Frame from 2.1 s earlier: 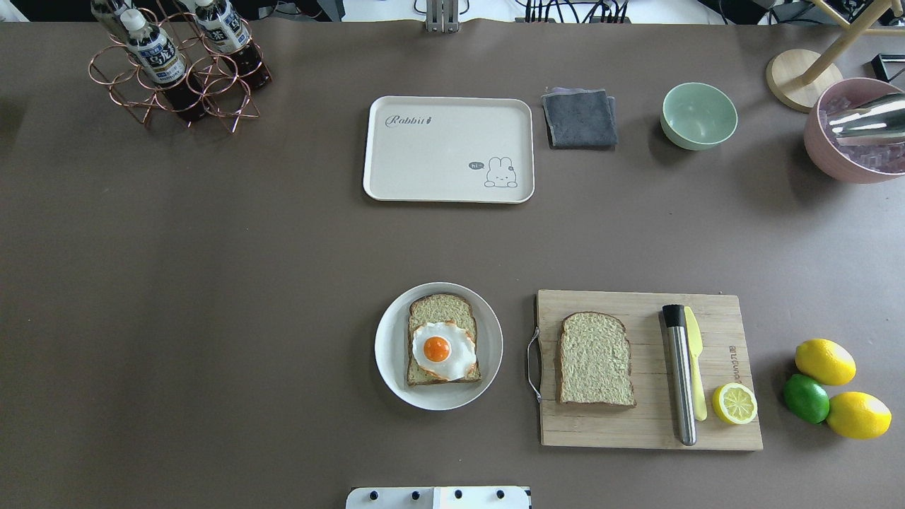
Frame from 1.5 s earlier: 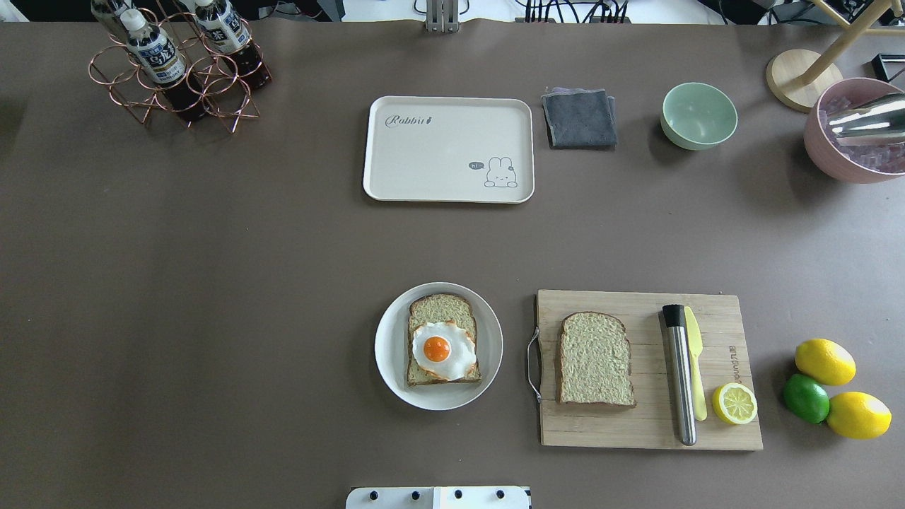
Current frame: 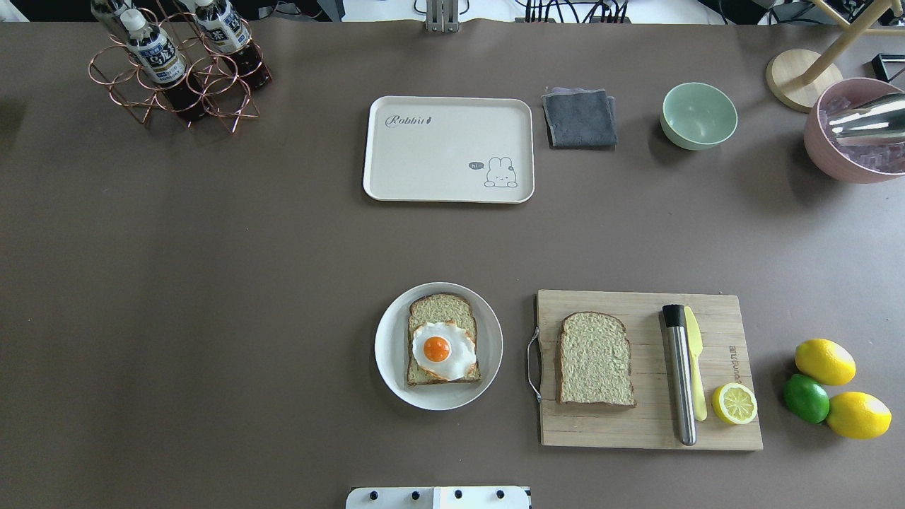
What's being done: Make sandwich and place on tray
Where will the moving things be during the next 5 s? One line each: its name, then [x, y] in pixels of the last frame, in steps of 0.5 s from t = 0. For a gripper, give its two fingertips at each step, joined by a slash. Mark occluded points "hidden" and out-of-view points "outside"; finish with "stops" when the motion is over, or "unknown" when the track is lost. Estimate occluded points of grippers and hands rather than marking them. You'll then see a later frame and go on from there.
robot's left gripper: outside outside outside outside outside outside outside outside outside/[12, 125] [63, 148]/[103, 153] [99, 160]/[139, 161]
robot's right gripper: outside outside outside outside outside outside outside [784, 136]/[834, 123] [682, 164]/[730, 157] [620, 208]/[666, 205] [588, 265]/[636, 265]

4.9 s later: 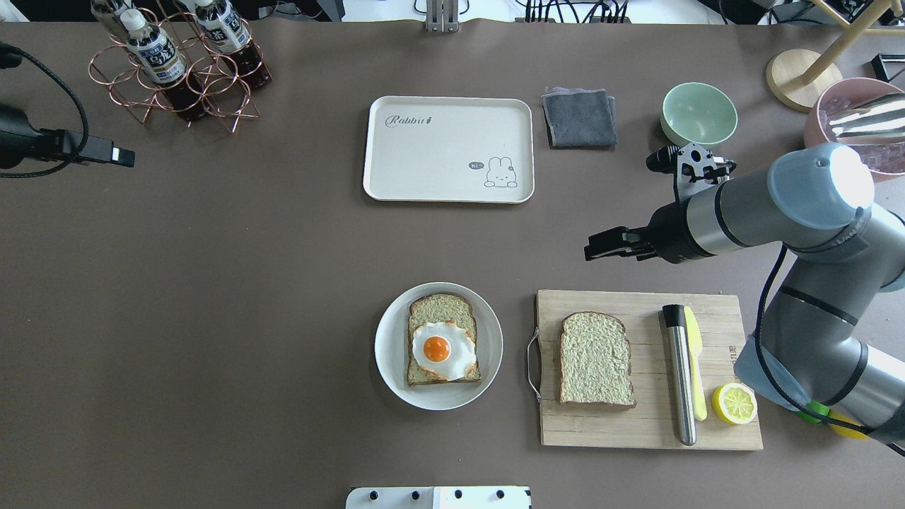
plain bread slice: [595, 361] [595, 361] [595, 361] [595, 361] [586, 362] [568, 366] [561, 359] [555, 332] [534, 318] [507, 325] [465, 341]
robot's right gripper: [588, 254]/[635, 253] [596, 323]/[645, 324] [592, 354]/[642, 356] [597, 359]/[642, 360] [605, 360]/[625, 361] [598, 363]/[603, 363] [586, 354]/[587, 354] [586, 325]/[587, 326] [561, 309]/[562, 310] [544, 318]/[544, 319] [500, 342]/[500, 343]

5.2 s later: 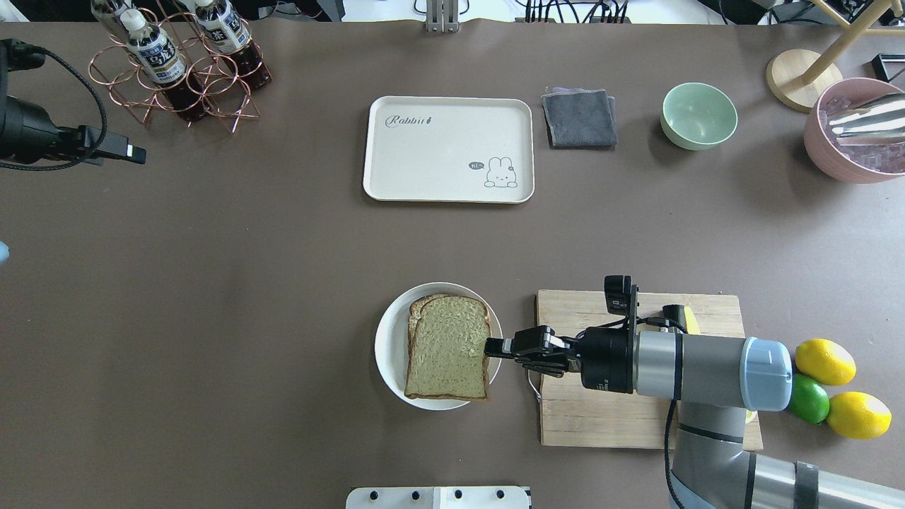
plain bread slice: [448, 348] [445, 328] [442, 308] [443, 302] [443, 316] [441, 332] [439, 340] stops
robot's left gripper: [110, 160]/[149, 159] [110, 162]/[148, 160] [113, 159]/[151, 158] [121, 153]/[159, 151] [124, 150]/[162, 148] [123, 151]/[162, 149] [123, 151]/[161, 149] [123, 151]/[162, 149] [124, 149]/[163, 147] [197, 159]/[238, 153] [304, 209]/[345, 196]
robot's right gripper: [486, 346]/[487, 347] [477, 339]/[477, 340] [474, 310]/[474, 310] [473, 301]/[473, 302] [472, 315]/[473, 315] [474, 333]/[475, 334] [472, 342]/[474, 343] [468, 336]/[483, 344] [484, 298]/[512, 315] [539, 228]/[573, 254] [671, 180]/[709, 201]

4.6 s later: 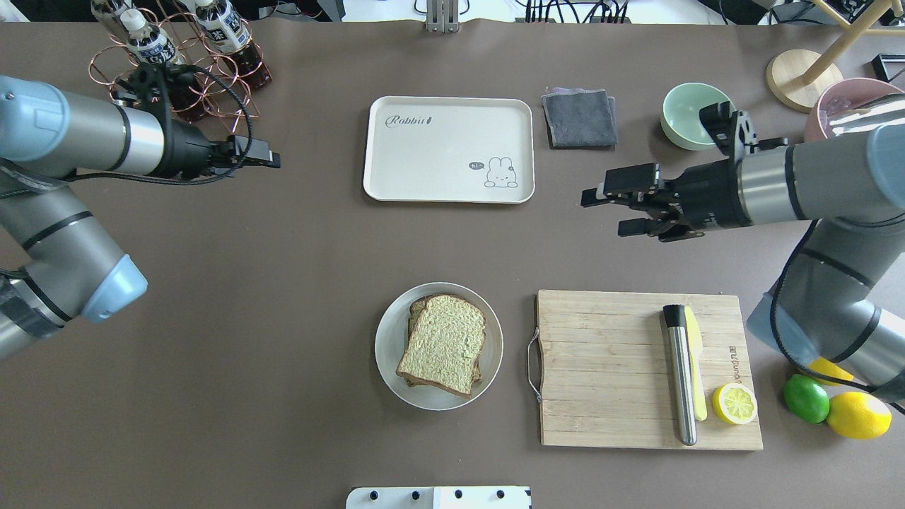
plain bread slice: [443, 344] [443, 344] [443, 344] [443, 344] [443, 344] [443, 344] [443, 343] [446, 342] [448, 340] [460, 301] [468, 233]
round white plate: [438, 346] [438, 346] [438, 346] [438, 346] [438, 346] [438, 346] [439, 345] [441, 338] [444, 331] [453, 293] [457, 231]
plain bread slice: [443, 341] [443, 341] [443, 341] [443, 341] [443, 341] [443, 341] [443, 340] [446, 335] [448, 330] [458, 293] [461, 233]
robot's left gripper: [237, 171]/[279, 162] [323, 229]/[364, 214] [362, 294]/[403, 280] [369, 309]/[393, 302] [373, 335]/[390, 331] [375, 347]/[391, 344] [380, 351]/[390, 349] [391, 356]/[393, 356] [393, 350]/[394, 350] [394, 312]/[396, 311] [412, 261]/[413, 260]
robot's right gripper: [576, 204]/[610, 231] [700, 179]/[740, 196] [787, 205]/[834, 207] [818, 219]/[867, 218] stops

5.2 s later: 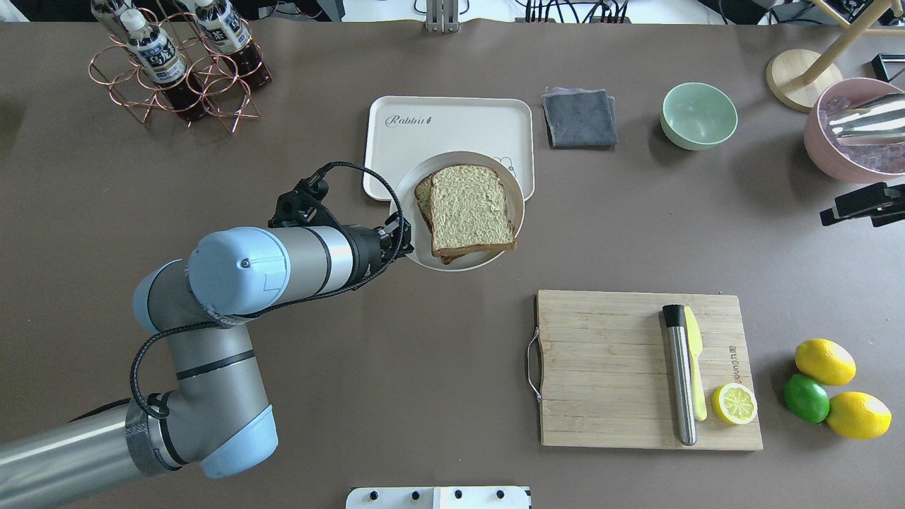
plain bread slice: [470, 211] [462, 165] [458, 139] [459, 134] [461, 141] stops
round white plate: [457, 211] [450, 167] [446, 139] [445, 134] [447, 141] stops
plain bread slice: [461, 213] [452, 171] [448, 144] [449, 139] [451, 145] stops
robot's left gripper: [410, 246]/[411, 245] [410, 209]/[411, 207] [405, 175]/[406, 174] [412, 174]/[413, 172] [415, 180]/[416, 179] [414, 181]/[416, 179] [414, 178]/[421, 169] [394, 169]/[421, 138] [347, 173]/[384, 141] [267, 166]/[312, 145] [196, 157]/[243, 138]
robot's right gripper: [824, 220]/[872, 220] [827, 219]/[875, 220] [826, 218]/[873, 219] [825, 217]/[872, 219] [825, 217]/[872, 219] [825, 217]/[872, 218] [824, 216]/[871, 218] [822, 214]/[870, 215] [827, 210]/[875, 212] [864, 200]/outside outside

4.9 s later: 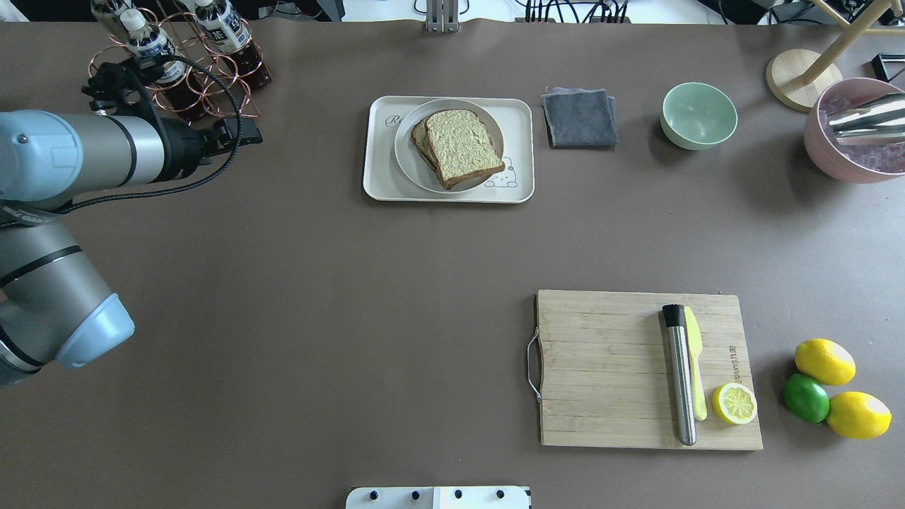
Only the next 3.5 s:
robot's left gripper: [212, 157]/[258, 137] [75, 160]/[125, 152] outside outside outside stops

